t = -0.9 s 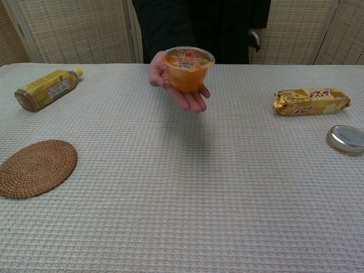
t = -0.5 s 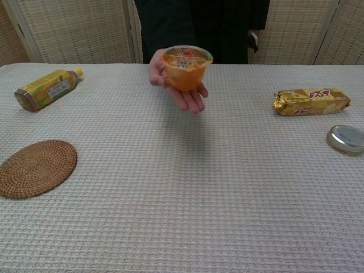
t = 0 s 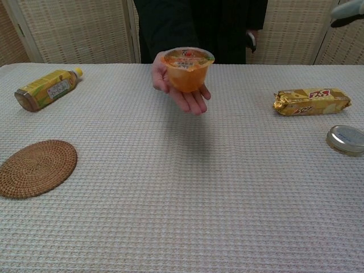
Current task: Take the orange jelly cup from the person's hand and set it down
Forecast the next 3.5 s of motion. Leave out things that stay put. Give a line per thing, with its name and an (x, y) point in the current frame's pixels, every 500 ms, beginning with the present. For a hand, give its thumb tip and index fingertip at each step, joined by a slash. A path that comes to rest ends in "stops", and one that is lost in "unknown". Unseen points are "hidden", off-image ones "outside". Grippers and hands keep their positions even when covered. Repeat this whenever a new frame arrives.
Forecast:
orange jelly cup: (188, 69) (179, 71) (176, 70) (190, 59) (237, 59) (269, 99) (260, 123) (260, 125)
robot hand: (363, 77)/(332, 14) (244, 85)/(201, 22) (196, 87)/(162, 35) (180, 71)/(156, 37) (226, 64)/(209, 47) (260, 106)/(241, 83) (274, 109)/(251, 74) (308, 82)/(283, 41)
human hand on the left: (166, 91)/(187, 110) (159, 91)/(176, 114) (154, 93)/(176, 114) (149, 93)/(175, 112) (148, 92)/(174, 109) (146, 92)/(171, 110) (143, 91)/(167, 109) (142, 90)/(166, 108)

